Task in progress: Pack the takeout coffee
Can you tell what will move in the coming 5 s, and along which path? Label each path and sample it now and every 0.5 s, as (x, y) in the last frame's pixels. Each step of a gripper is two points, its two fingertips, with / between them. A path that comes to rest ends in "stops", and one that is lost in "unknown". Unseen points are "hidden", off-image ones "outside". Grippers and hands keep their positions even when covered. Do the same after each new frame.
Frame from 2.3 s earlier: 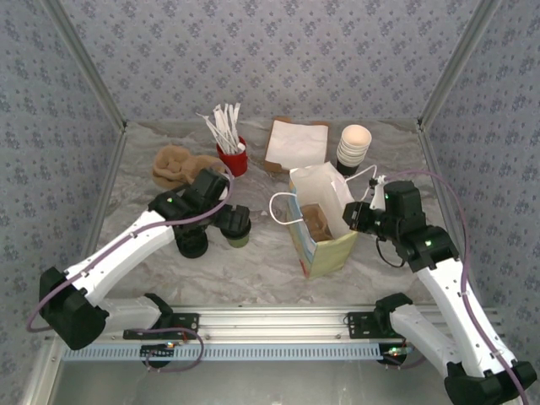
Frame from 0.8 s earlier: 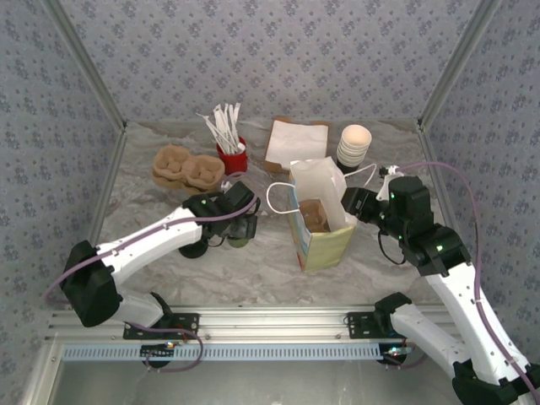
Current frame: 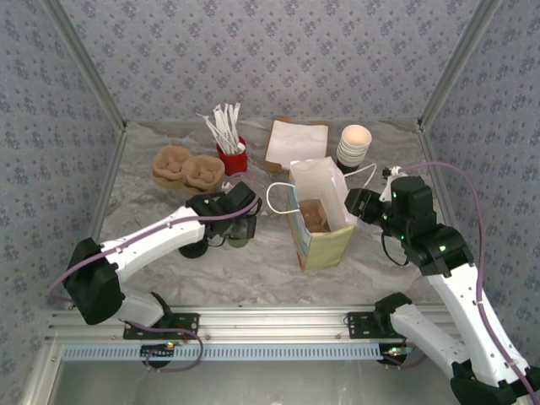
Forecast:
green coffee cup with black lid: (236, 232) (236, 232) (236, 232) (233, 216) (231, 207) (233, 217) (240, 234) (240, 240) stops
robot's left gripper: (222, 222)/(247, 225) (223, 223)/(246, 226) (224, 222)/(245, 225) (221, 207)/(243, 210) (212, 186)/(236, 189) (226, 218)/(247, 222) (230, 225)/(251, 230) (226, 220)/(253, 227) (222, 227)/(251, 233) (225, 230)/(253, 236) (227, 231)/(253, 236)

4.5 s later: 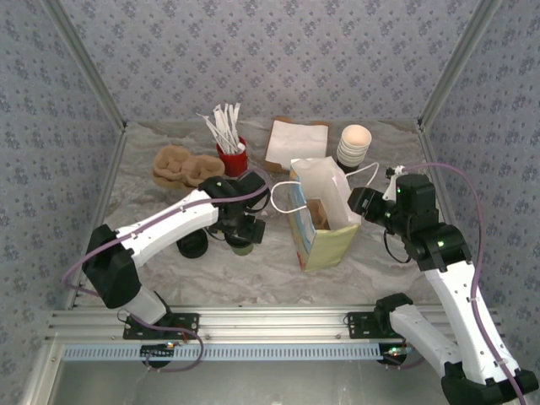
paper bag with handles: (323, 213) (324, 213) (324, 213) (322, 213) (314, 213) (296, 213) (278, 213) (265, 215) stops
green coffee cup with black lid: (240, 240) (241, 240) (241, 239) (236, 230) (226, 206) (225, 178) (223, 151) (244, 163) (260, 177) (265, 185) (267, 188)
brown pulp cup carrier: (316, 224) (316, 224) (316, 224) (316, 224) (309, 223) (292, 223) (275, 222) (266, 225) stops
robot's left gripper: (225, 230)/(253, 236) (227, 231)/(253, 236) (228, 231)/(252, 236) (223, 229)/(244, 233) (203, 200)/(228, 202) (190, 173)/(216, 174) (196, 153)/(222, 154) (220, 160)/(245, 164) (241, 171)/(265, 177) (253, 179)/(275, 186) (252, 178)/(273, 185)
robot's right gripper: (352, 195)/(366, 201) (353, 195)/(367, 201) (353, 195)/(367, 201) (353, 195)/(367, 201) (344, 202)/(356, 207) (329, 203)/(332, 204) (303, 204)/(305, 205) (280, 209)/(290, 213) (284, 207)/(297, 212) (320, 192)/(334, 198) (311, 186)/(327, 194)

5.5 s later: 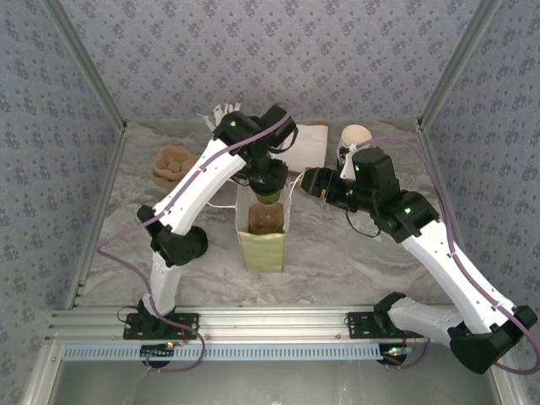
green coffee cup with black lid: (267, 187) (267, 187) (267, 188) (266, 189) (265, 191) (264, 193) (267, 193) (273, 193) (273, 199) (268, 208) (269, 208)
robot's left gripper: (254, 177)/(275, 183) (255, 177)/(276, 182) (255, 178)/(276, 183) (254, 179)/(275, 184) (254, 180)/(275, 185) (253, 182)/(274, 187) (253, 182)/(274, 187) (263, 182)/(285, 186) (263, 188)/(284, 193) (255, 202)/(275, 208) (258, 195)/(278, 200)
robot's right gripper: (303, 180)/(318, 187) (299, 176)/(317, 184) (294, 170)/(312, 179) (309, 161)/(328, 172) (300, 160)/(318, 171) (310, 177)/(311, 178) (307, 196)/(308, 197) (313, 192)/(320, 197) (321, 188)/(328, 194) (312, 193)/(321, 199) (309, 199)/(316, 203)

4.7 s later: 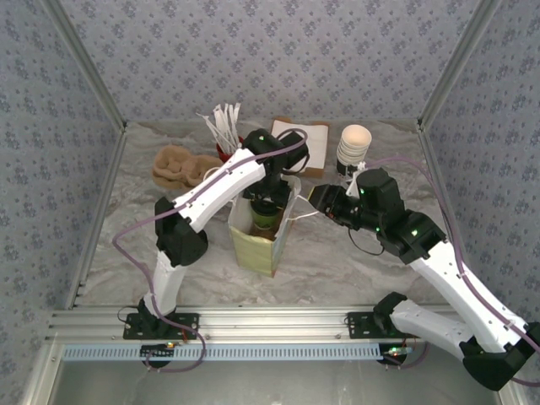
robot's left gripper: (256, 200)/(276, 205) (260, 193)/(280, 198) (258, 192)/(278, 197) (259, 192)/(279, 198) (262, 194)/(281, 200) (262, 198)/(282, 204) (263, 203)/(282, 208) stops
robot's right gripper: (309, 196)/(318, 202) (311, 201)/(315, 204) (316, 208)/(318, 209) (319, 209)/(321, 210) (320, 207)/(321, 208) stops

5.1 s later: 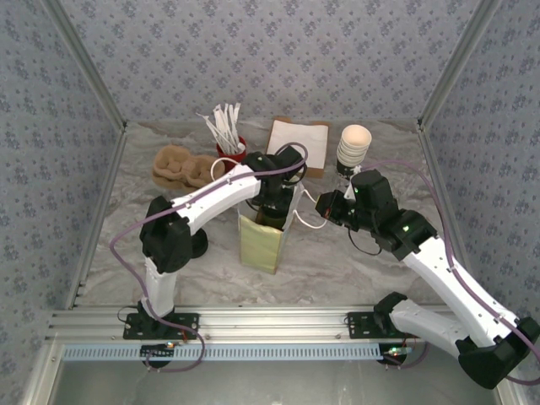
paper bag with handles: (267, 218) (269, 217) (270, 216) (271, 216) (273, 214) (276, 212) stops
green coffee cup with black lid: (275, 213) (275, 211) (276, 209) (281, 209) (280, 207) (280, 205) stops
brown pulp cup carrier: (267, 228) hidden hidden (273, 227) (275, 224) (277, 222) stops
robot's left gripper: (266, 203)/(285, 208) (260, 197)/(288, 203) (256, 190)/(288, 198) (258, 186)/(291, 195) (256, 164)/(291, 172) (233, 125)/(272, 128) (198, 116)/(237, 120) (178, 120)/(217, 126) (157, 153)/(195, 156) (185, 142)/(215, 146) (216, 142)/(240, 147)
robot's right gripper: (316, 203)/(318, 204) (316, 203)/(317, 203) (317, 201)/(318, 202) (319, 199)/(320, 200) (323, 195)/(324, 195) (330, 186)/(331, 187) (330, 186)/(332, 187) (332, 189)/(333, 190) (332, 191)/(333, 192) (331, 188)/(337, 192) (342, 172)/(353, 178)

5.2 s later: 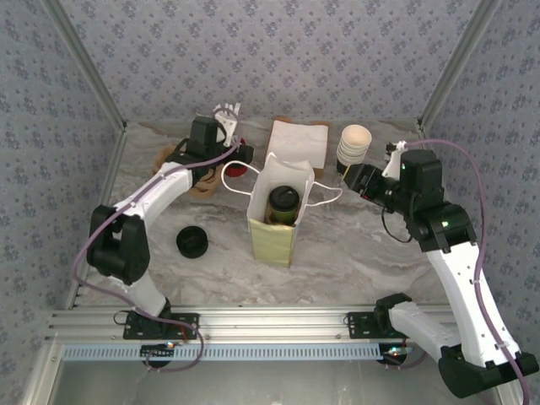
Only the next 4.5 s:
white wrapped straw: (218, 136) (218, 136) hidden hidden hidden (244, 140) hidden hidden hidden hidden
robot's left gripper: (228, 145)/(249, 150) (237, 142)/(249, 146) (243, 144)/(247, 145) (236, 129)/(238, 130) (209, 99)/(211, 99) (234, 124)/(236, 126) (265, 177)/(268, 180) (253, 174)/(273, 188) (232, 171)/(256, 181) (250, 182)/(264, 188)
robot's right gripper: (347, 172)/(358, 178) (355, 175)/(366, 180) (361, 174)/(372, 179) (361, 173)/(372, 179) (361, 173)/(372, 179) (361, 171)/(372, 177) (357, 143)/(368, 149) (327, 128)/(338, 131) (306, 127)/(317, 129) (299, 130)/(309, 131)

